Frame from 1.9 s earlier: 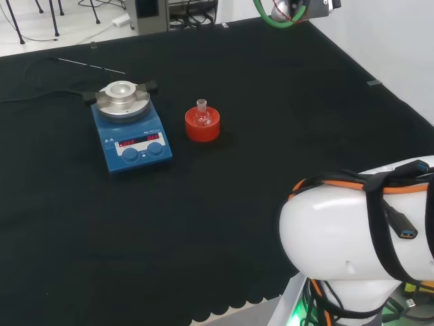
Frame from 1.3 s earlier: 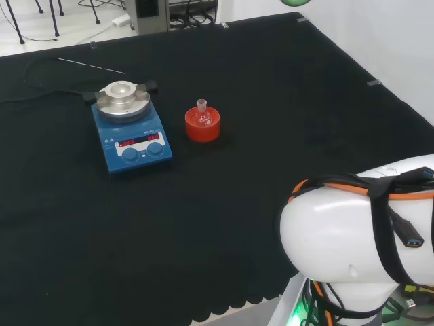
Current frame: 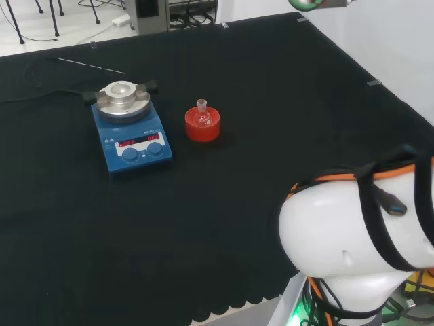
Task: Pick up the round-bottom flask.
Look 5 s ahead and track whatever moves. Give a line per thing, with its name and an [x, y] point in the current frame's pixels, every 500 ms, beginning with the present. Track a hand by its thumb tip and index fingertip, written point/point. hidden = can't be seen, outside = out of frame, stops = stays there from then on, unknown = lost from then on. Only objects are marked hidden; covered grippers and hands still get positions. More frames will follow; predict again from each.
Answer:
white five-fingered robot hand: outside [240, 10]/[248, 0] [227, 32]/[235, 17] [215, 55]/[223, 34] [210, 69]/[218, 46] [207, 81]/[215, 57] [210, 90]/[218, 71] [210, 98]/[217, 81] [208, 102]/[215, 84] [206, 105]/[214, 86] [201, 106]/[207, 87]

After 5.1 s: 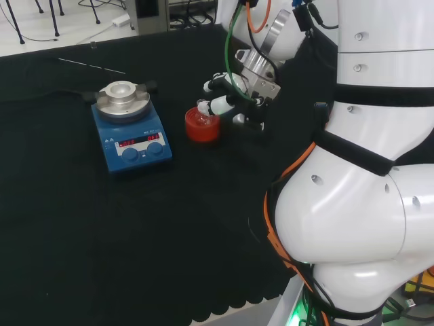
white five-fingered robot hand: [200, 107]/[206, 88] [202, 107]/[209, 87] [199, 109]/[207, 88] [198, 111]/[206, 90] [197, 113]/[205, 92] [197, 112]/[205, 94] [197, 112]/[204, 95] [197, 112]/[203, 97] [196, 110]/[201, 101] stops

